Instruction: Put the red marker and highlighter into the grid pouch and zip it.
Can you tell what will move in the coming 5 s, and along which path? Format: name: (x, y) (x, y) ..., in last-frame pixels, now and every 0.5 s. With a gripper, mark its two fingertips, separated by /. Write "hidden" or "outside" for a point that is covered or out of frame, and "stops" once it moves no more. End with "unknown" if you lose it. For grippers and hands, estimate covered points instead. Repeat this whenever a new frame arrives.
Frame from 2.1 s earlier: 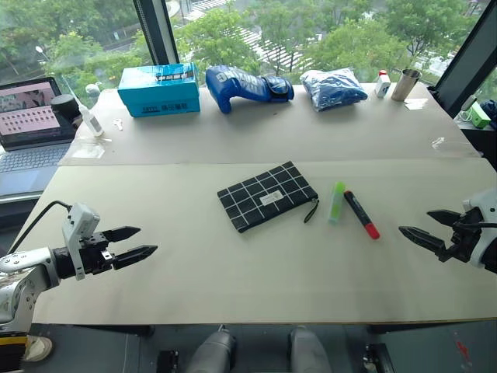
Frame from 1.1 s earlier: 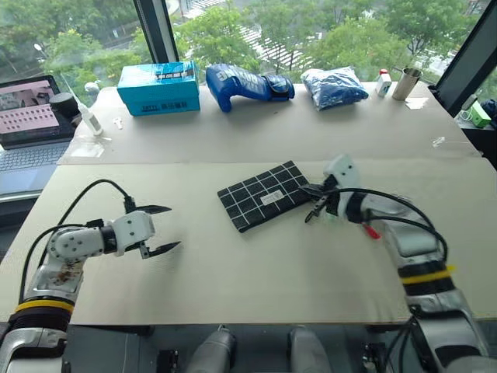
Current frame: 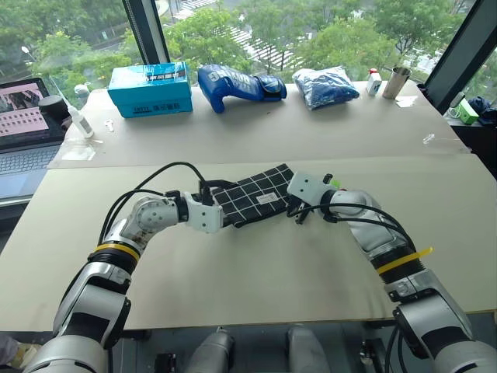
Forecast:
black grid pouch: (262, 197) (263, 196) (264, 194) (261, 192) (252, 183) (256, 183) (257, 187) (259, 188) (263, 190) stops
left gripper: (238, 184)/(236, 221) (243, 193)/(239, 223) (246, 206)/(247, 212) (242, 204)/(243, 210) (226, 192)/(229, 197) (228, 193)/(231, 198) (232, 197)/(235, 202) (233, 197)/(236, 202) stops
right gripper: (288, 194)/(288, 206) (288, 194)/(288, 206) (290, 193)/(288, 205) (294, 185)/(283, 198) (315, 176)/(294, 192) (306, 191)/(286, 204) (297, 191)/(287, 196) (274, 198)/(270, 201) (242, 212)/(240, 215) (279, 200)/(271, 210) (341, 190)/(326, 201)

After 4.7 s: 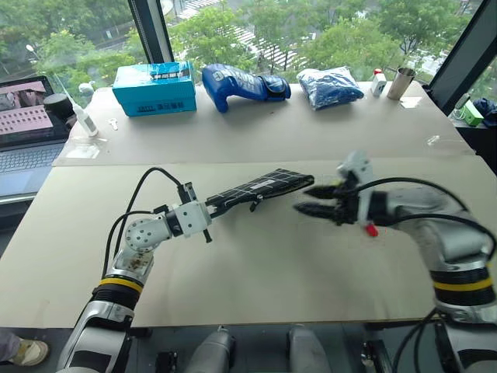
black grid pouch: (263, 187) (264, 188) (266, 189) (268, 191) (269, 191) (271, 191) (272, 191) (272, 193) (272, 198) (274, 205) (278, 205)
red and black marker: (358, 213) (361, 214) (365, 212) (369, 210) (356, 206) (329, 201) (332, 197) (340, 193) hidden hidden hidden
left gripper: (235, 196)/(238, 200) (236, 197)/(239, 201) (238, 197)/(241, 202) (240, 197)/(243, 202) (241, 197)/(244, 202) (242, 197)/(245, 201) (243, 198)/(245, 202) (242, 199)/(245, 204) (244, 202)/(247, 207) (248, 206)/(251, 212) (248, 207)/(251, 214)
right gripper: (303, 192)/(293, 206) (366, 189)/(349, 197) (369, 196)/(355, 203) (372, 203)/(361, 209) (357, 201)/(349, 207) (329, 197)/(326, 205) (332, 193)/(330, 202) (339, 190)/(337, 198) (309, 198)/(307, 205) (274, 204)/(274, 211) (311, 172)/(305, 192)

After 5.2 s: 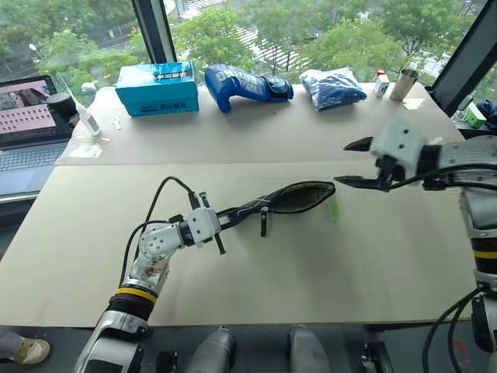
green highlighter: (332, 202) (332, 202) (332, 202) (331, 203) (328, 204) (328, 192) (338, 193) (308, 204) hidden hidden hidden
left gripper: (246, 207)/(249, 213) (244, 209)/(247, 215) (242, 210)/(245, 216) (239, 212)/(243, 218) (238, 214)/(241, 219) (239, 213)/(242, 218) stops
right gripper: (343, 149)/(333, 178) (337, 166)/(327, 191) (331, 182)/(320, 204) (323, 195)/(316, 211) (321, 200)/(319, 209) (332, 187)/(329, 200) (351, 185)/(347, 202) (314, 197)/(312, 211) (260, 206)/(262, 218) (339, 162)/(328, 193) (284, 223)/(272, 245)

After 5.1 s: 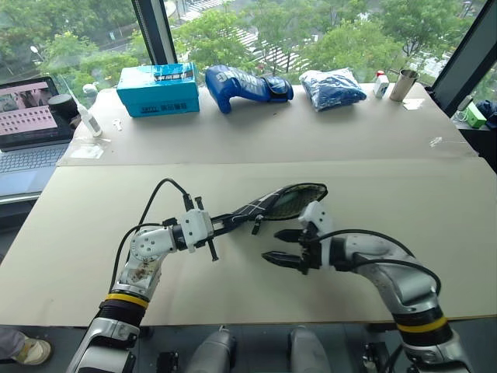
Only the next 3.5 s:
black grid pouch: (276, 205) (276, 204) (277, 204) (285, 207) (285, 207) (274, 215) (271, 220) (263, 221)
left gripper: (242, 214)/(245, 220) (243, 213)/(245, 218) (245, 213)/(247, 219) (249, 215)/(251, 220) (250, 215)/(252, 221) (238, 221)/(238, 232) (233, 203)/(226, 240) (169, 226)/(176, 255)
right gripper: (273, 235)/(261, 255) (248, 225)/(239, 238) (265, 226)/(264, 229) (326, 212)/(326, 216) (365, 194)/(362, 200) (363, 201)/(353, 220) (353, 227)/(345, 248) (393, 211)/(380, 227)

